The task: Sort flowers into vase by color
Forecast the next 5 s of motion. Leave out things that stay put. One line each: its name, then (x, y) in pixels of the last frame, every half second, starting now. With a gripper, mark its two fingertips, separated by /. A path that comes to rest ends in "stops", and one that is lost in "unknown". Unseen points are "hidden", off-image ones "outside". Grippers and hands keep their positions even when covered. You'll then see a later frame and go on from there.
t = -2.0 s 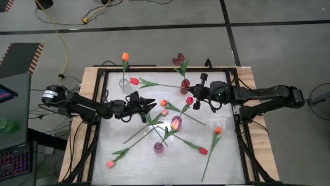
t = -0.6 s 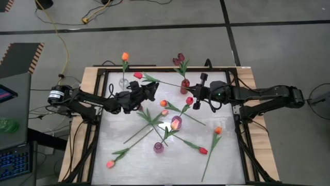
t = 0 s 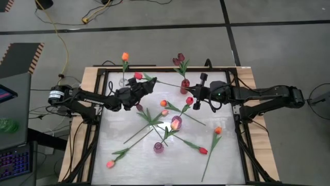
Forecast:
red tulip: (157, 81) (157, 82) (155, 85) (153, 88) (151, 91) (154, 94) (158, 96) (162, 99) (166, 102) (168, 105) (171, 110)
robot's left gripper: (154, 78)/(156, 77) (156, 78)/(157, 78) (158, 78)/(158, 79) (157, 83)/(157, 83) (159, 93)/(159, 93) (164, 97)/(164, 97) (164, 98)/(164, 98) (167, 100)/(167, 100) (171, 103)/(171, 103) (171, 102)/(170, 105) (166, 101)/(165, 107)
robot's right gripper: (185, 88)/(185, 88) (185, 88)/(185, 88) (184, 90)/(186, 85) (187, 94)/(189, 88) stops

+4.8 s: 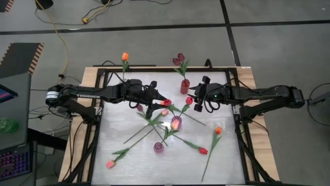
pink tulip: (148, 125) (148, 125) (148, 125) (148, 125) (148, 125) (148, 125) (148, 125) (148, 125) (148, 125) (147, 121) (145, 115)
robot's left gripper: (168, 101)/(167, 106) (160, 98)/(160, 103) (149, 99)/(150, 104) (146, 103)/(148, 108) (151, 109)/(153, 113) (156, 115)/(157, 119) (157, 114)/(158, 119) (158, 115)/(159, 119) (158, 115)/(159, 118) (158, 116)/(158, 116) (157, 109)/(157, 109)

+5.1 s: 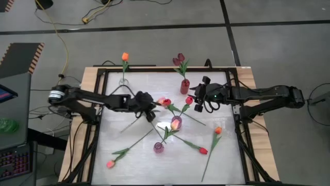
pink tulip: (145, 114) (142, 115) (142, 120) (147, 130) (154, 136) (157, 135) (157, 135) (156, 134) (153, 133) stops
peach-pink tulip: (169, 134) (169, 134) (169, 134) (169, 134) (169, 134) (169, 134) (169, 134) (167, 135) (164, 138) (163, 139) (162, 139)
pink glass vase: (159, 148) (159, 148) (159, 148) (159, 148) (159, 148) (159, 148) (159, 148) (157, 147) (153, 145) (151, 145) (150, 144)
robot's left gripper: (156, 106)/(156, 106) (148, 105)/(148, 105) (148, 112)/(149, 112) (154, 125)/(154, 125) (159, 134)/(159, 134) (160, 132)/(160, 132) (162, 131)/(162, 131) (156, 131)/(156, 131) (156, 129)/(156, 129) (156, 129)/(156, 129) (154, 125)/(154, 125)

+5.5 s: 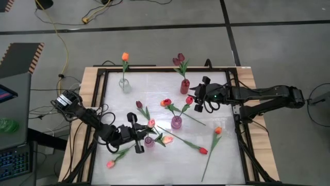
robot's left gripper: (153, 126)/(153, 127) (150, 122)/(152, 125) (147, 123)/(149, 127) (142, 120)/(146, 126) (135, 113)/(140, 118) (133, 107)/(137, 111) (144, 105)/(147, 110) (147, 102)/(149, 106) stops
robot's right gripper: (188, 95)/(190, 89) (188, 95)/(190, 89) (188, 95)/(190, 89) (188, 95)/(190, 89) (190, 96)/(192, 91) (191, 101)/(193, 96) (189, 104)/(191, 99) (183, 108)/(185, 104) (181, 113)/(183, 109) stops

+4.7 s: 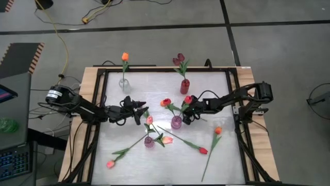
orange tulip: (180, 111) (180, 111) (182, 103) (185, 96) (187, 88) (189, 83) (188, 81) (185, 79) (184, 79) (184, 79) (167, 75)
robot's left gripper: (147, 103)/(149, 107) (147, 103)/(149, 107) (147, 103)/(149, 108) (148, 103)/(150, 108) (153, 99)/(155, 105) (151, 86)/(153, 92) (165, 76)/(166, 84) (179, 74)/(181, 82) (181, 73)/(182, 80) (181, 75)/(182, 77) (181, 76)/(181, 76)
robot's right gripper: (181, 112)/(182, 111) (180, 111)/(180, 110) (185, 104)/(185, 104) (187, 97)/(187, 96) (189, 89)/(189, 89) (191, 84)/(191, 83) (190, 81)/(190, 80) (185, 79)/(185, 78) stops

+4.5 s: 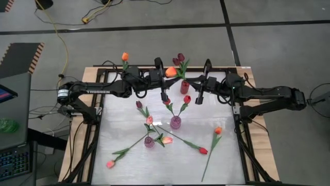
orange tulip: (184, 79) (167, 75) (150, 72) (126, 68) (115, 69) (115, 68) (116, 66) (118, 67) (118, 68) (116, 70) (117, 81)
robot's left gripper: (181, 75)/(182, 77) (181, 76)/(181, 76) (156, 69)/(156, 69) (123, 64)/(123, 64) (114, 65)/(114, 65) (115, 63)/(115, 63) (115, 61)/(115, 61) (118, 63)/(118, 63) (118, 63)/(118, 63) (114, 63)/(115, 64) (111, 64)/(115, 67)
robot's right gripper: (185, 79)/(185, 78) (185, 80)/(186, 76) (185, 81)/(188, 74) (186, 84)/(188, 78) (186, 85)/(188, 79) stops

